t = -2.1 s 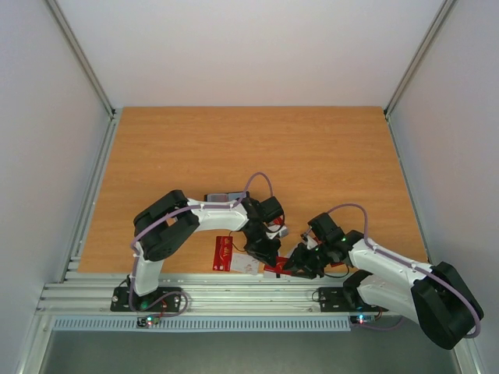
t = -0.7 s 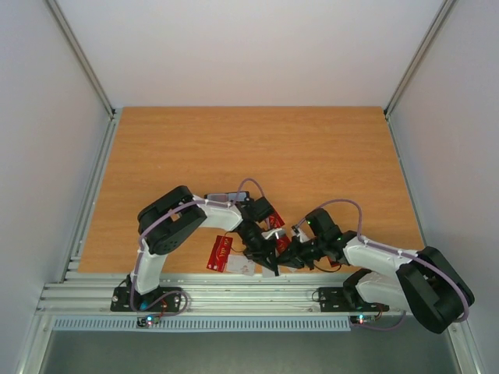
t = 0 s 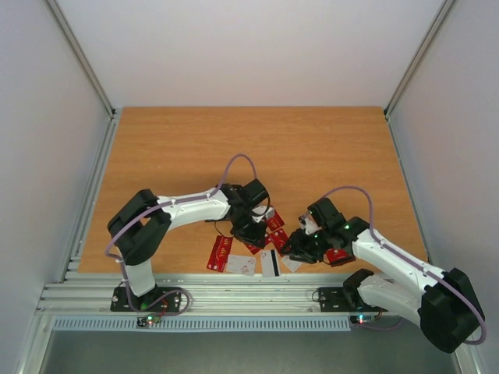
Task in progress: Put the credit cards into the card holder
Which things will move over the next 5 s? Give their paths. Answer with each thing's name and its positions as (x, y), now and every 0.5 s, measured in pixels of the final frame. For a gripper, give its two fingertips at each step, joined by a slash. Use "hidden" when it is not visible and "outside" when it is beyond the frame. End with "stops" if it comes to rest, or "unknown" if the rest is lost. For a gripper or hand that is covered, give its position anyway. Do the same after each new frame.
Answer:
white card with black stripe: (270, 263) (270, 263) (270, 263) (269, 266) (267, 268) (267, 269) (267, 269) (267, 269) (267, 264) (267, 248) (261, 213)
robot's left gripper: (260, 246)/(264, 247) (265, 245)/(269, 247) (266, 246)/(270, 248) (271, 252)/(274, 254) (271, 253)/(275, 255) (262, 255)/(266, 257) (258, 267)/(262, 268) (259, 270)/(263, 271) (260, 270)/(264, 272) (251, 243)/(257, 246) (218, 196)/(232, 197)
robot's right gripper: (281, 253)/(290, 258) (281, 270)/(293, 278) (276, 269)/(288, 278) (271, 269)/(282, 278) (267, 269)/(277, 277) (271, 272)/(283, 279) (267, 274)/(279, 280) (266, 275)/(275, 279) (269, 269)/(269, 270) (267, 254)/(267, 254) (264, 213)/(264, 213)

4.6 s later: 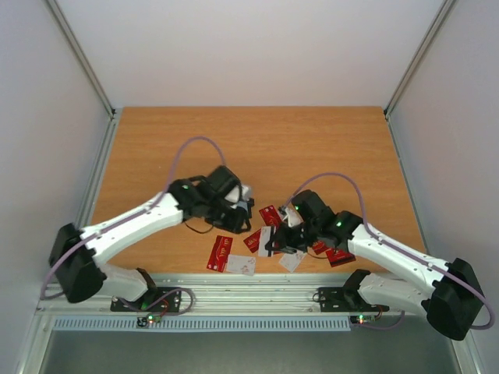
white card with black stripe: (267, 242) (259, 202) (253, 179) (247, 178) (233, 184) (229, 189) (225, 193) (223, 196) (224, 197) stops
robot's left gripper: (241, 226)/(250, 229) (223, 193)/(234, 194) (242, 179)/(245, 179) (246, 176)/(246, 176) (230, 184)/(231, 184) (215, 194)/(216, 193) (221, 195)/(221, 194) (221, 195)/(221, 195) (221, 197)/(221, 197) (223, 197)/(223, 197) (226, 199)/(227, 198)
robot's right gripper: (267, 247)/(267, 247) (261, 202)/(262, 203) (252, 186)/(252, 186) (250, 183)/(250, 184) (252, 185)/(261, 189) (251, 195)/(263, 201) (245, 195)/(256, 200) (247, 192)/(257, 199) (245, 193)/(255, 199) stops

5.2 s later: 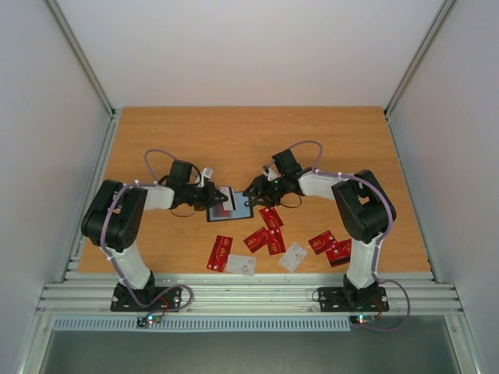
white card with black stripe: (228, 199) (229, 202) (229, 206) (230, 206) (234, 206) (238, 206) (240, 206) (232, 209) (227, 211) stops
black card holder: (230, 206) (230, 206) (230, 207) (230, 208) (231, 208) (232, 207) (232, 208) (224, 210) (221, 211) stops
robot's left gripper: (227, 199)/(227, 199) (229, 202)/(229, 202) (228, 206)/(229, 206) (229, 206)/(229, 206) (233, 207)/(233, 207) (238, 206)/(238, 206) (236, 208)/(241, 204) (227, 210)/(240, 205) (220, 212)/(241, 206) (214, 211)/(236, 208) (219, 213)/(236, 210)
robot's right gripper: (244, 194)/(253, 201) (244, 195)/(253, 202) (244, 195)/(253, 202) (244, 196)/(252, 203) (243, 196)/(251, 203) (243, 196)/(251, 203) (243, 195)/(251, 202) (247, 198)/(256, 204) (246, 201)/(255, 208) (241, 203)/(250, 209) (238, 207)/(247, 213)

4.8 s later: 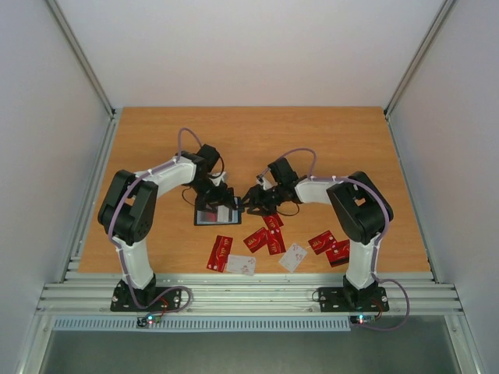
robot's left gripper: (217, 212)/(236, 209) (221, 215)/(238, 212) (216, 212)/(234, 210) (219, 213)/(236, 211) (220, 213)/(236, 211) (215, 202)/(228, 199) (215, 206)/(221, 205) (191, 204)/(203, 202) (184, 208)/(197, 204) (190, 209)/(202, 204) (197, 208)/(207, 202)
robot's right gripper: (238, 206)/(247, 212) (238, 207)/(246, 213) (237, 207)/(246, 213) (237, 207)/(246, 213) (238, 207)/(246, 213) (235, 198)/(245, 203) (216, 208)/(226, 211) (216, 209)/(227, 211) (223, 214)/(235, 214) (231, 216)/(243, 215) (231, 217)/(243, 217)

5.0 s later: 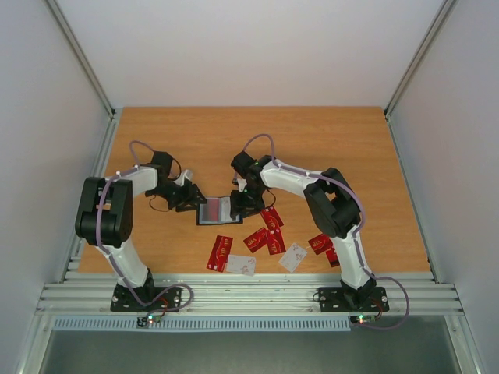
robot's left gripper: (197, 207)/(207, 202) (201, 203)/(210, 197) (216, 198)/(225, 194) (224, 201)/(232, 196) (229, 197)/(237, 193) (225, 190)/(228, 189) (226, 206)/(227, 206) (227, 207)/(227, 207) (228, 208)/(228, 207) (226, 210)/(226, 210) (225, 211)/(225, 211)
robot's right gripper: (231, 217)/(243, 217) (231, 217)/(242, 217) (229, 216)/(241, 217) (233, 209)/(244, 211) (240, 200)/(251, 202) (239, 192)/(249, 195) (231, 188)/(239, 193) (232, 194)/(240, 199) (231, 198)/(238, 202) (230, 208)/(237, 211) (225, 230)/(232, 232)

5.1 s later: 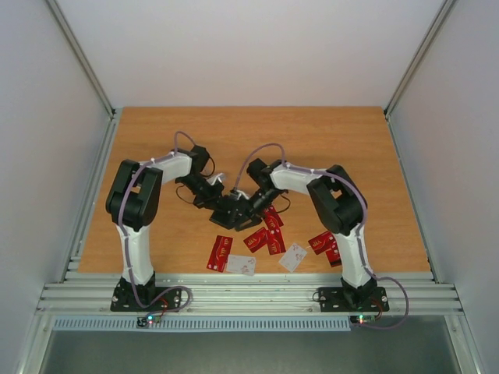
black card holder: (226, 212) (224, 211) (224, 211) (224, 212) (223, 213) (222, 216) stops
robot's left gripper: (225, 211)/(225, 211) (221, 209)/(224, 208) (220, 209)/(221, 209) (220, 211)/(221, 211) (219, 212)/(220, 212) (220, 212)/(220, 212) (216, 220)/(217, 219) (212, 213)/(222, 211) (212, 218)/(221, 216) (214, 219)/(223, 215) (207, 217)/(222, 214)
robot's right gripper: (230, 227)/(237, 229) (238, 215)/(246, 218) (230, 211)/(239, 213) (228, 211)/(236, 214) (225, 217)/(233, 219) (229, 225)/(235, 227) (242, 200)/(248, 205) (233, 221)/(240, 224) (226, 224)/(233, 228) (230, 210)/(237, 214) (237, 215)/(243, 219)

